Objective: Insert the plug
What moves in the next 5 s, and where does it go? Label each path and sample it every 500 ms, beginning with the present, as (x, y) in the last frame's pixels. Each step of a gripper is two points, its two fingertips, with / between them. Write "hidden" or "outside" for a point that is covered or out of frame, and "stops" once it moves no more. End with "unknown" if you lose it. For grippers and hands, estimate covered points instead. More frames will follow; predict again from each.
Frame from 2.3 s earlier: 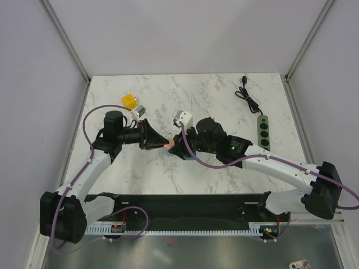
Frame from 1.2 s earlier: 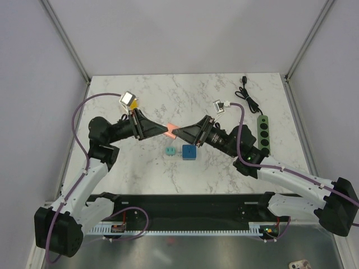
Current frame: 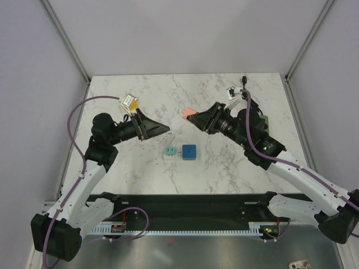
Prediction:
small pink plug: (190, 114) (242, 112) (260, 118) (265, 120) (264, 122) stops
robot's left gripper: (166, 129)/(169, 127) (157, 139)/(168, 138) (154, 144)/(167, 143) (153, 144)/(166, 143) (153, 145)/(166, 143) (152, 145)/(166, 143) (152, 145)/(166, 143) (152, 145)/(166, 143) (152, 145)/(166, 143) (151, 144)/(165, 143) (149, 143)/(163, 141)
robot's right gripper: (189, 116)/(193, 117) (241, 111)/(247, 112) (260, 118)/(266, 118) (263, 121)/(269, 121) (262, 123)/(268, 123) (263, 123)/(268, 123) (262, 123)/(267, 124) (261, 124)/(267, 125) stops

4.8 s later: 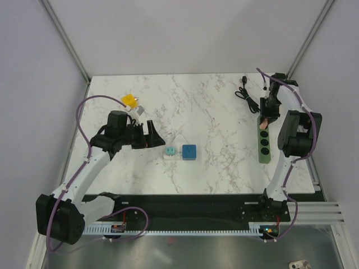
yellow cube plug adapter: (130, 101) (130, 101) (130, 101) (130, 101) (130, 103) (130, 104) (130, 104) (132, 105) (143, 109) (153, 109) (186, 108)
robot's left gripper: (150, 144)/(164, 142) (148, 143)/(162, 141) (145, 142)/(160, 141) (131, 123)/(148, 116) (123, 111)/(137, 105) (121, 106)/(136, 101) (118, 100)/(133, 99) (125, 102)/(139, 103) (138, 106)/(151, 109) (144, 109)/(158, 108) (185, 106)/(188, 109)
robot's right gripper: (260, 125)/(265, 125) (256, 124)/(265, 124) (245, 109)/(264, 110) (231, 110)/(249, 112) (228, 110)/(244, 110) (223, 110)/(239, 110) (222, 112)/(237, 112) (215, 118)/(230, 117) (214, 120)/(229, 117) (215, 119)/(231, 117) (211, 123)/(221, 113)

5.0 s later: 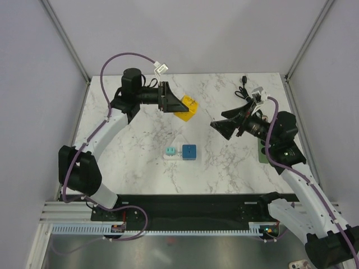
yellow cube plug adapter: (186, 108) (192, 109) (197, 109) (198, 112) (201, 125) (201, 132) (199, 133) (198, 134) (200, 130) (205, 123) (203, 105)
robot's left gripper: (185, 106)/(188, 109) (197, 107)/(193, 109) (202, 110)/(196, 110) (201, 112)/(196, 113) (196, 115)/(194, 124) (193, 123)/(191, 133) (193, 125)/(190, 136) (196, 130)/(195, 136) (197, 128)/(196, 135) (201, 121)/(201, 121) (200, 109)/(196, 101)
robot's right gripper: (211, 123)/(221, 113) (205, 124)/(212, 108) (188, 120)/(198, 104) (190, 119)/(196, 106) (195, 136)/(200, 123) (195, 141)/(199, 128) (194, 143)/(197, 130) (193, 141)/(196, 130) (194, 141)/(198, 130) (202, 131)/(214, 113) (206, 120)/(221, 99)

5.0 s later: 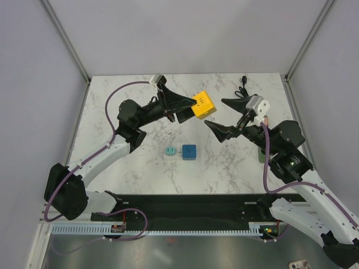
yellow cube plug adapter: (203, 105) (201, 100) (199, 100) (195, 100) (203, 97) hidden hidden (268, 147) (275, 139) (273, 147) (269, 150)
robot's left gripper: (200, 109)/(196, 101) (198, 106)/(193, 96) (197, 106)/(192, 96) (194, 107)/(188, 97) (196, 118)/(191, 101) (178, 119)/(177, 105) (152, 120)/(160, 118) (149, 137)/(161, 137) (147, 137)/(159, 138) stops
robot's right gripper: (206, 120)/(221, 99) (197, 112)/(214, 89) (190, 112)/(204, 93) (189, 108)/(201, 93) (198, 104)/(210, 90) (220, 102)/(232, 90) (243, 122)/(254, 110) (260, 154)/(269, 142) (269, 141)/(275, 128) (268, 152)/(272, 140) (264, 152)/(266, 140)

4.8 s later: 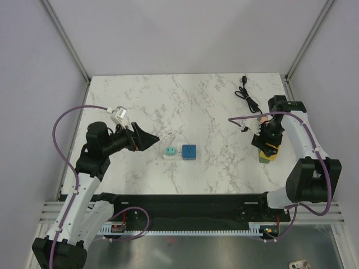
small pink plug: (263, 123) (263, 123) (263, 123) (263, 123) (263, 123) (263, 123) (264, 123) (265, 123) (268, 123) stops
yellow cube plug adapter: (269, 152) (269, 147) (269, 144) (270, 147) (269, 148) (268, 149) (267, 148) (266, 148) stops
robot's right gripper: (266, 156)/(269, 144) (265, 148)/(266, 136) (268, 149)/(269, 137) (268, 152)/(269, 140) (267, 153)/(268, 141) (266, 154)/(266, 141) (264, 153)/(264, 141) (262, 151)/(264, 140) (260, 151)/(263, 140) (259, 148)/(264, 137) (258, 149)/(266, 134)

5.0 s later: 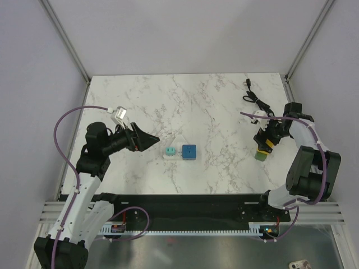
robot's right gripper: (259, 148)/(266, 134) (259, 146)/(266, 130) (259, 144)/(266, 128) (252, 132)/(260, 116) (248, 87)/(269, 85) (251, 74)/(262, 87) (272, 117)/(272, 117) (269, 131)/(269, 131) (268, 143)/(268, 143) (272, 132)/(272, 132) (272, 140)/(272, 140)

